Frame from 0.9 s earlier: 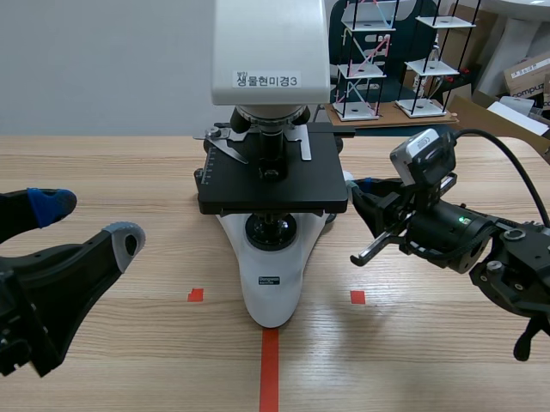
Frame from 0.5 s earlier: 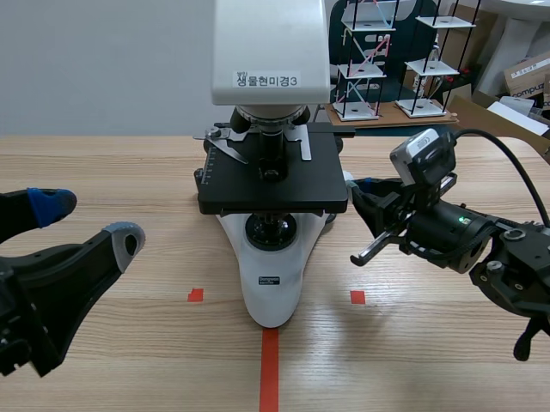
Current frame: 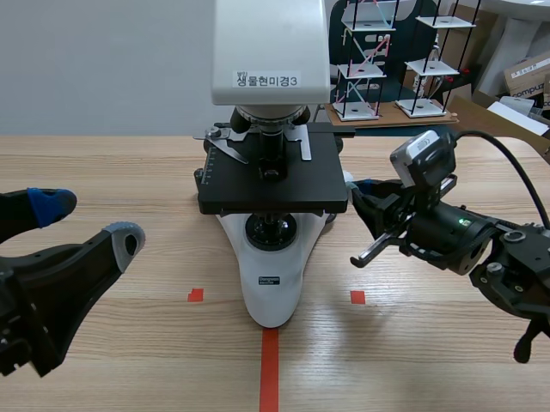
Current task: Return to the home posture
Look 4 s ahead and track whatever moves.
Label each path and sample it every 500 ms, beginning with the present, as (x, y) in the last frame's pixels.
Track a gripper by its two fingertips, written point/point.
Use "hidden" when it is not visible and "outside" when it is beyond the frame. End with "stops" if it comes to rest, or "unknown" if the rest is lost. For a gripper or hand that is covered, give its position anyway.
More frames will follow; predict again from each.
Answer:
robot's right gripper: (354, 186)/(354, 186) (359, 246)/(403, 220) (337, 324)/(412, 261) (362, 324)/(437, 259) stops

